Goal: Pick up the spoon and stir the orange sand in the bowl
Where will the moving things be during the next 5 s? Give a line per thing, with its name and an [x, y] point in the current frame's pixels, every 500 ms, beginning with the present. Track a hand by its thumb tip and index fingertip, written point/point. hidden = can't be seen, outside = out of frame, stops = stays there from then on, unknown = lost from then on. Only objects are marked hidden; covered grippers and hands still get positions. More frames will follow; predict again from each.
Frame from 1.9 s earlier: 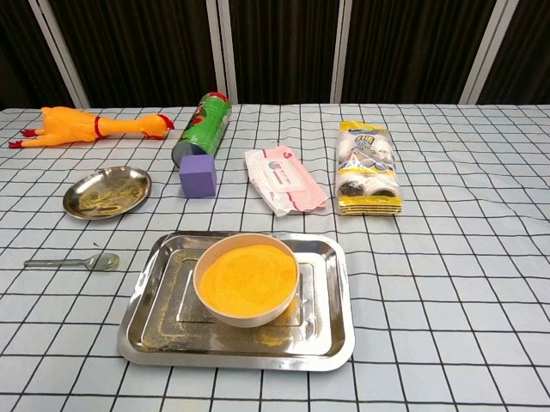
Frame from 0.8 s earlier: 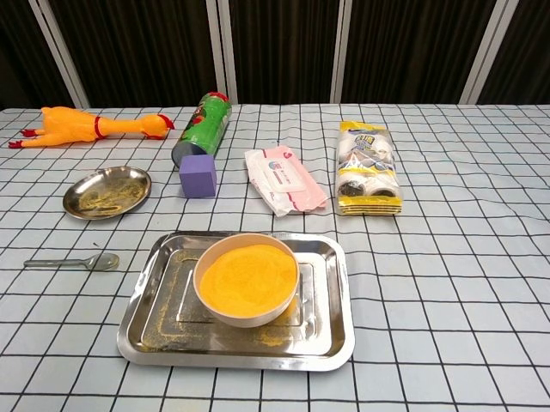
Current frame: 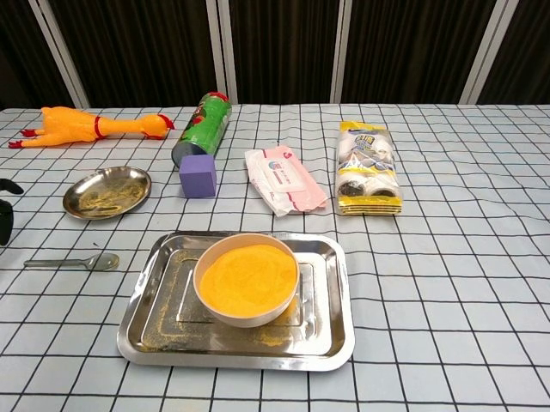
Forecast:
metal spoon: [77, 263] [77, 263] [77, 263] [77, 264] [82, 258] [109, 235] [198, 239] [238, 246] stops
five-fingered robot hand: [0, 268]/[3, 244] [26, 264]/[34, 250] [40, 267]/[46, 258] [42, 270]/[48, 261] [48, 260]/[54, 251] [75, 235]/[82, 226] [161, 235]/[167, 227] [199, 243]/[207, 231] [191, 245]/[206, 217] [170, 248]/[161, 218] [192, 247]/[198, 228]

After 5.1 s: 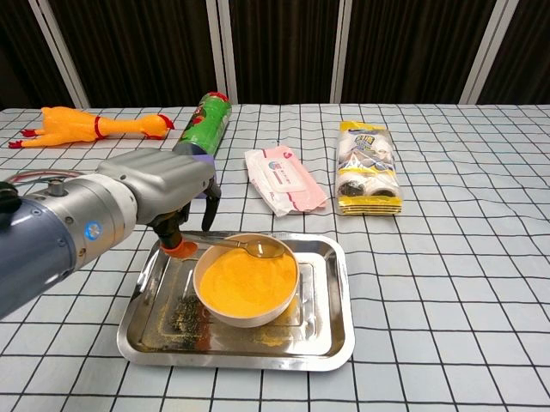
metal spoon: [236, 244] [236, 244] [240, 245] [238, 244] [239, 236] [238, 226] [262, 218] [247, 209] [238, 216] [230, 199] [237, 221]
five-fingered robot hand: [196, 247]/[205, 230] [204, 249]/[211, 236] [206, 247]/[212, 237] [207, 238]/[212, 230] [208, 225]/[215, 219] [214, 202]/[223, 198] [247, 189]/[258, 186] [234, 177]/[246, 174] [227, 185]/[239, 183] [218, 167]/[230, 165] [227, 191]/[239, 189]

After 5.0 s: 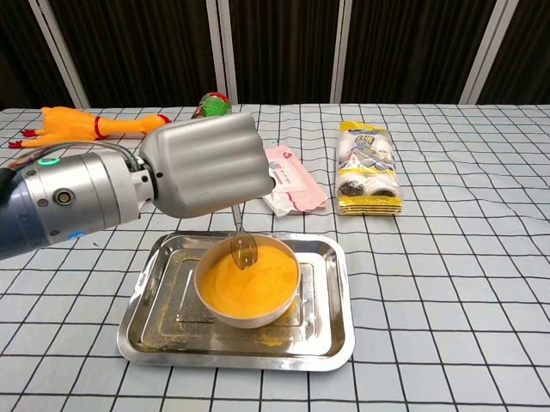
metal spoon: [237, 221] [245, 231] [232, 219] [246, 223] [255, 232] [249, 231] [259, 252] [238, 230] [255, 233] [253, 236] [241, 225]
five-fingered robot hand: [227, 191]/[239, 189] [236, 201]/[248, 199] [221, 188]/[233, 185] [236, 194]/[248, 191] [245, 202]/[257, 200] [238, 198]/[250, 196] [248, 220]/[260, 217] [227, 201]/[239, 198] [242, 200]/[254, 197] [240, 205]/[253, 202] [229, 194]/[241, 191]

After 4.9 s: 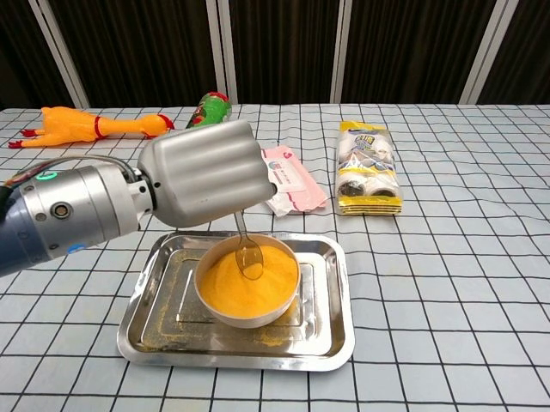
metal spoon: [242, 228] [238, 209] [239, 230] [260, 239] [254, 227] [247, 230] [255, 220] [257, 221] [247, 226] [240, 216] [187, 167]
five-fingered robot hand: [229, 198]/[242, 196] [227, 176]/[239, 173] [232, 202]/[244, 199] [254, 210]/[266, 208] [246, 197]/[258, 194] [240, 201]/[252, 198] [250, 190]/[262, 188] [253, 190]/[266, 189] [245, 197]/[257, 197] [237, 186]/[249, 185] [171, 141]/[181, 137]

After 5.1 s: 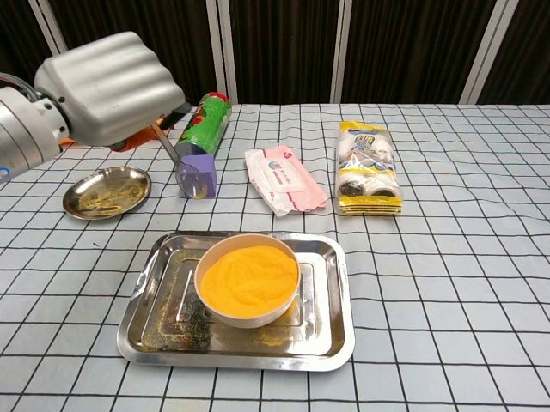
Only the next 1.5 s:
metal spoon: [174, 155] [96, 153] [74, 177] [75, 183]
five-fingered robot hand: [155, 130]/[164, 126] [73, 138]/[81, 133] [51, 168]/[58, 162] [55, 179]/[59, 168]

